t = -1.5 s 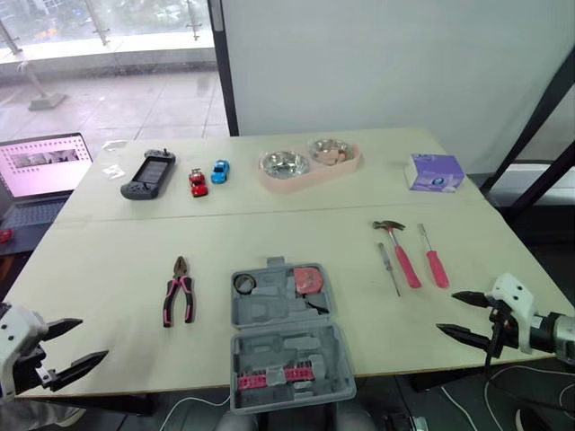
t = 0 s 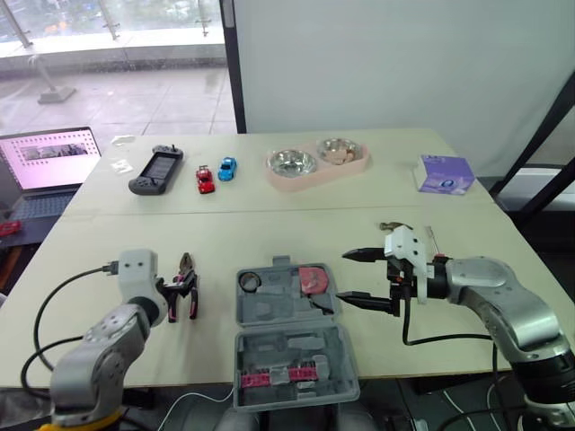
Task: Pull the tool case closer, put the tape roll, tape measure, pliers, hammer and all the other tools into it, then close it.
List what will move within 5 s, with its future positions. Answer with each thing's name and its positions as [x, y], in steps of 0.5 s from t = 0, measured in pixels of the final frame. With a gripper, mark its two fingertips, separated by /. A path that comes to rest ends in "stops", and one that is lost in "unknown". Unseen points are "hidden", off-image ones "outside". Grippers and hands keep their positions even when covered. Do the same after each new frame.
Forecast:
pink and black pliers: [182, 291] [186, 289] [190, 287] [186, 287] [188, 282] [216, 276] [232, 276] [234, 276] [243, 279] [258, 284] [268, 292]
left gripper: [172, 284]/[198, 287] [178, 285]/[200, 288] [184, 287]/[201, 289] [182, 288]/[197, 291] [192, 274]/[201, 289] [226, 262]/[231, 285] [242, 260]/[247, 286] [243, 260]/[249, 286] [232, 261]/[238, 291] [215, 262]/[219, 299] [192, 288]/[201, 328]
right gripper: [341, 256]/[335, 295] [340, 253]/[334, 292] [339, 251]/[332, 290] [339, 250]/[332, 289] [322, 249]/[318, 293] [283, 255]/[284, 299] [264, 261]/[267, 303] [260, 268]/[262, 291] [267, 274]/[268, 284] [281, 278]/[283, 288] [289, 282]/[291, 293]

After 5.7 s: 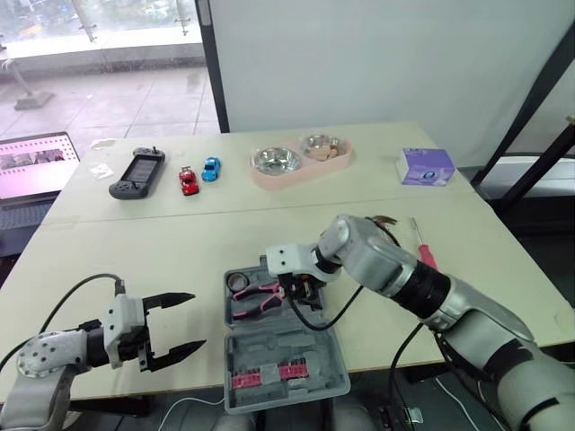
pink and black pliers: [265, 299] [261, 303] [261, 303] [265, 305] [265, 306] [266, 308] [268, 310] stops
right gripper: [287, 288]/[288, 299] [284, 293]/[286, 304] [284, 292]/[286, 305] [279, 281]/[281, 303] [262, 291]/[263, 295] [265, 295]/[266, 300] [268, 300]/[269, 304] [266, 303]/[267, 307] [272, 303]/[273, 307] [307, 295]/[307, 299] [323, 299]/[323, 304]

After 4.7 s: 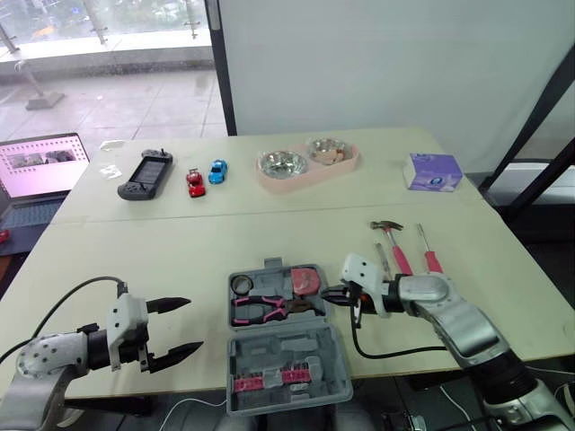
pink and black pliers: [270, 310] [270, 310] [271, 301] [271, 292] [271, 282] [272, 272] stops
grey tool case: [287, 337] [287, 337] [285, 328] [283, 319] [281, 308] [283, 296] stops
left gripper: [191, 301]/[204, 342] [193, 307]/[206, 347] [209, 304]/[218, 331] [225, 301]/[230, 315] [237, 296]/[240, 299] [238, 286]/[241, 289] [235, 289]/[238, 291] [216, 291]/[218, 294] [197, 294]/[199, 297] [106, 295]/[122, 317] [102, 289]/[123, 321]
right gripper: [321, 292]/[321, 296] [325, 304]/[325, 309] [324, 302]/[324, 306] [323, 299]/[323, 304] [322, 294]/[322, 299] [320, 282]/[320, 287] [324, 282]/[324, 286] [341, 276]/[341, 280] [358, 270]/[358, 274] [441, 263]/[426, 283] [454, 260]/[430, 284]

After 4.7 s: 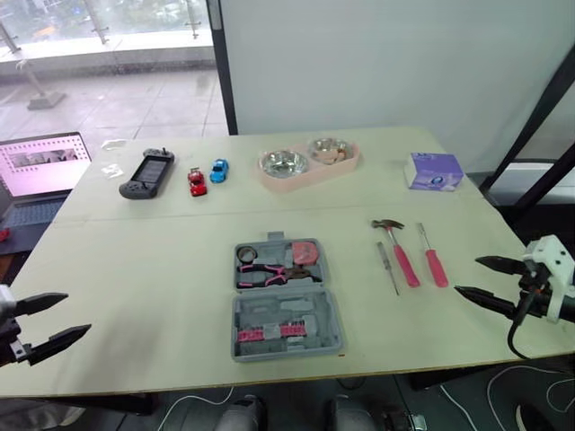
thin clear tester screwdriver: [387, 267] [387, 267] [387, 267] [387, 267] [384, 267] [342, 269] [292, 272] [267, 291] [268, 298] [268, 302] [267, 304]
left gripper: [69, 295]/[92, 325] [123, 284]/[144, 319] [177, 273]/[196, 312] [206, 280]/[222, 324] [210, 283]/[226, 328] [199, 281]/[214, 324] [184, 279]/[199, 319] [188, 286]/[200, 330] [185, 290]/[197, 333] stops
right gripper: [474, 260]/[454, 287] [440, 260]/[414, 281] [405, 261]/[374, 275] [395, 266]/[366, 275] [387, 268]/[376, 271] [345, 269]/[342, 272] [295, 270]/[295, 275] [270, 288]/[270, 294] [271, 295]/[271, 300] [271, 299]/[271, 304] [269, 301]/[269, 306]

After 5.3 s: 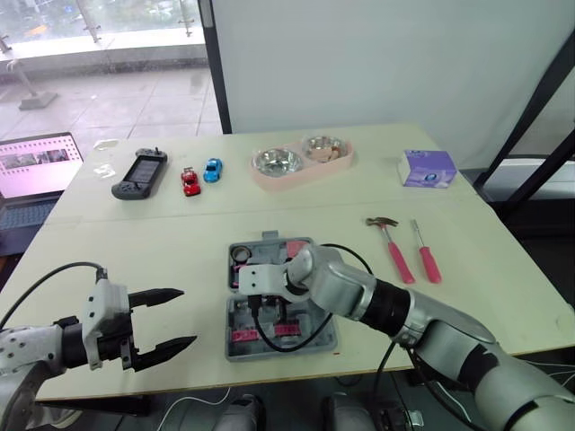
left gripper: [185, 293]/[198, 337] [185, 293]/[198, 337] [186, 293]/[198, 337] [185, 293]/[199, 337] [185, 292]/[199, 336] [186, 291]/[199, 335] [184, 290]/[197, 333] [147, 292]/[165, 329] [93, 314]/[116, 346] [101, 320]/[123, 352] [168, 300]/[189, 339]
right gripper: [269, 300]/[269, 306] [265, 292]/[263, 311] [265, 289]/[264, 299] [263, 292]/[263, 297] [261, 296]/[261, 301] [262, 297]/[262, 302] [272, 298]/[272, 303] [371, 274]/[369, 282] [446, 277]/[431, 297] [453, 279]/[427, 302] [422, 251]/[391, 264]

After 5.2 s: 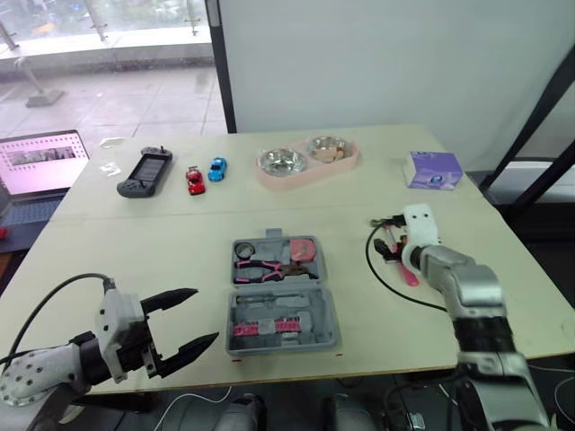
pink-handled hammer: [395, 251] [395, 251] [389, 277] [383, 304] [381, 315] [379, 314] [377, 313] [376, 308] [372, 295] [369, 285] [362, 285]
left gripper: [199, 290]/[219, 332] [202, 289]/[225, 331] [204, 286]/[226, 328] [207, 284]/[228, 325] [205, 286]/[226, 326] [202, 294]/[221, 336] [201, 300]/[217, 345] [201, 292]/[218, 336] [199, 282]/[218, 325] [199, 281]/[216, 325] [201, 289]/[214, 336]
right gripper: [408, 234]/[376, 243] [394, 237]/[379, 240] [388, 262]/[375, 265] [382, 287]/[371, 291] [390, 288]/[368, 292] [401, 272]/[367, 268] [394, 272]/[363, 264] [380, 287]/[358, 292] [380, 283]/[370, 290] [378, 287]/[374, 293] [368, 298]/[361, 302]

